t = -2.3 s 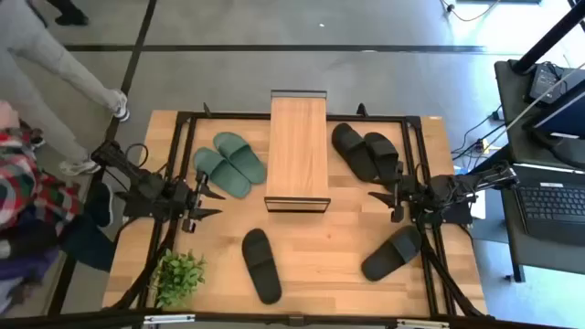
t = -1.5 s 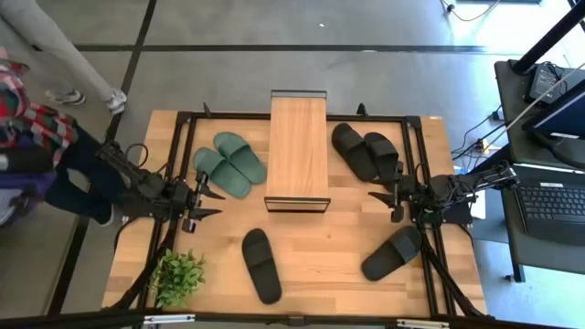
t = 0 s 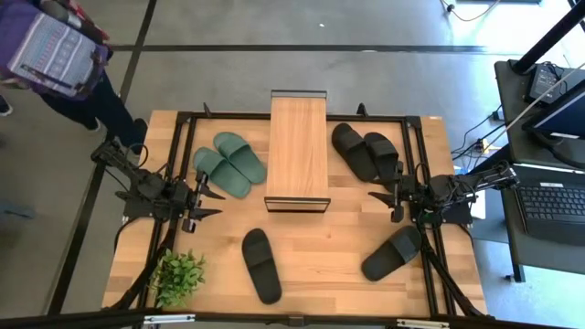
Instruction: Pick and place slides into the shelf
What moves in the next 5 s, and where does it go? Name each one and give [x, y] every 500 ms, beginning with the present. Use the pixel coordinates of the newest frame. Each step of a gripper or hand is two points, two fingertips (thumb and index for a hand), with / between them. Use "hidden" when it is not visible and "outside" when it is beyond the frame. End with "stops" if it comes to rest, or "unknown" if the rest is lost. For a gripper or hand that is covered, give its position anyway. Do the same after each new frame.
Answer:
robot's left gripper: [225, 200]/[223, 211] [225, 200]/[223, 211] [226, 197]/[224, 208] [226, 197]/[224, 208] [223, 194]/[223, 206] [222, 179]/[224, 190] stops
robot's right gripper: [369, 193]/[370, 182] [369, 193]/[370, 182] [369, 193]/[370, 182] [370, 190]/[370, 180] [377, 162]/[381, 154] [387, 141]/[394, 133] [392, 155]/[394, 144] [383, 160]/[383, 151] [380, 157]/[380, 148] [384, 155]/[384, 147] [384, 149]/[384, 148]

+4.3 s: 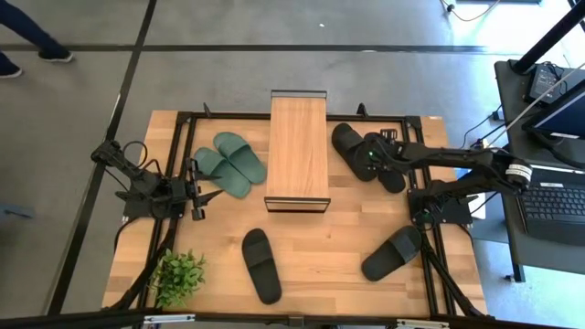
black slide sandal: [385, 163] [385, 162] [387, 159] [388, 152] [375, 136] [350, 111] [323, 103] [307, 103] [303, 99] [303, 93] [300, 95]
human hand: outside outside outside outside outside outside outside outside [367, 310]/[348, 321] [361, 292]/[345, 307] [351, 277]/[335, 294]
robot's right gripper: [383, 155]/[383, 146] [384, 151]/[384, 149] [389, 148]/[389, 147] [392, 136]/[392, 135] [386, 122]/[387, 121] [361, 97]/[361, 96] [322, 89]/[322, 88] [305, 93]/[305, 92] [303, 86]/[303, 85] [301, 84]/[301, 84] [291, 89]/[291, 88]

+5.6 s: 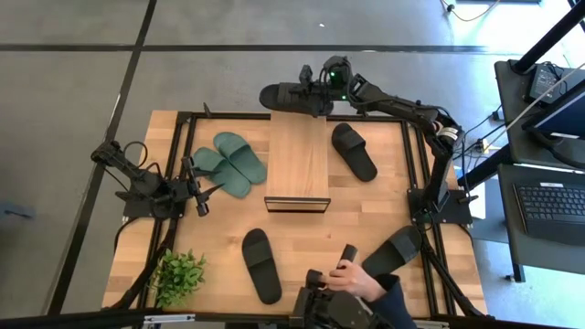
human hand: [339, 263]/[322, 279] [338, 261]/[320, 276] [338, 260]/[318, 274] [337, 259]/[319, 275] [337, 259]/[322, 277] [339, 261]/[323, 277] [342, 263]/[326, 279] [351, 271]/[337, 283] [371, 295]/[360, 302] outside outside
robot's right gripper: [291, 92]/[290, 91] [292, 97]/[292, 96] [292, 96]/[291, 95] [292, 96]/[291, 94] [293, 95]/[291, 91] [294, 95]/[291, 88] [295, 94]/[292, 87] [300, 96]/[297, 88] [320, 99]/[319, 90] [333, 110]/[333, 102] [348, 117]/[348, 107]

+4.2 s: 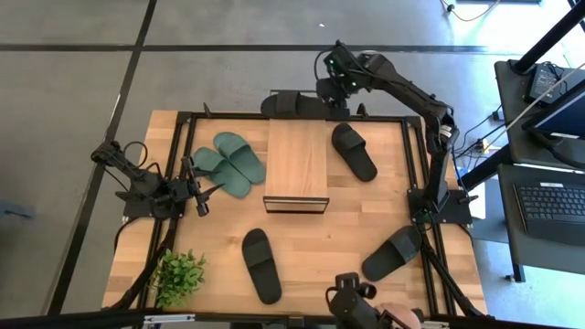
black slide sandal: [354, 152] [354, 152] [354, 152] [354, 152] [354, 152] [354, 152] [354, 152] [354, 152] [360, 136] [367, 116] [367, 97]
robot's right gripper: [327, 106]/[326, 98] [339, 107]/[339, 98] [350, 127]/[350, 118] [354, 154]/[354, 146] [351, 152]/[350, 138] [351, 152]/[353, 137] [350, 150]/[350, 136] [351, 143]/[351, 139] [357, 139]/[357, 138] [384, 115]/[384, 114] [375, 82]/[376, 81]

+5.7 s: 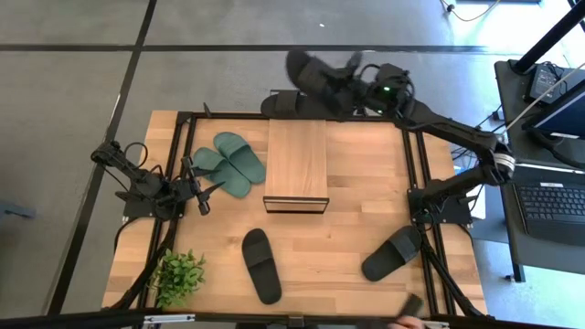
black slide sandal: [319, 85] [303, 103] [300, 122] [298, 122] [297, 126] stops
human hand: [399, 319]/[388, 326] [356, 307]/[338, 322] [338, 307]/[322, 323] [328, 296]/[314, 315] [324, 294]/[311, 313] [324, 292]/[311, 313] [325, 290]/[314, 315] [327, 289]/[315, 313] stops
robot's right gripper: [318, 72]/[318, 71] [296, 94]/[296, 94] [292, 114]/[292, 114] [289, 116]/[288, 116] [288, 120]/[288, 120] [288, 121]/[288, 120] [288, 120]/[287, 119] [288, 121]/[287, 120] [291, 121]/[287, 117] [291, 117]/[287, 111] [291, 118]/[287, 112]

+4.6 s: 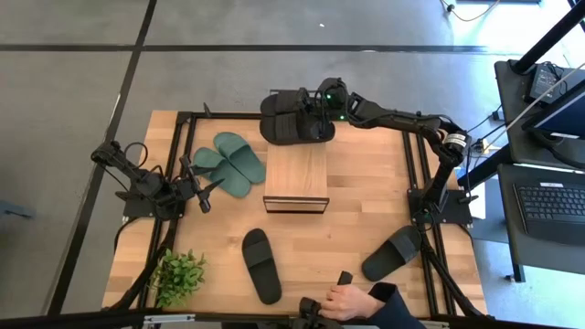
human hand: [331, 289]/[319, 312] [331, 291]/[318, 314] [336, 294]/[322, 318] [341, 296]/[326, 319] [352, 301]/[335, 321] outside outside outside outside outside outside
robot's right gripper: [291, 117]/[287, 111] [291, 118]/[287, 112] [294, 118]/[289, 111] [297, 120]/[292, 112] [300, 115]/[296, 107] [309, 124]/[306, 115] [295, 153]/[290, 144] [291, 156]/[288, 147] [287, 149]/[283, 140] [283, 143]/[279, 134] [300, 132]/[298, 122]

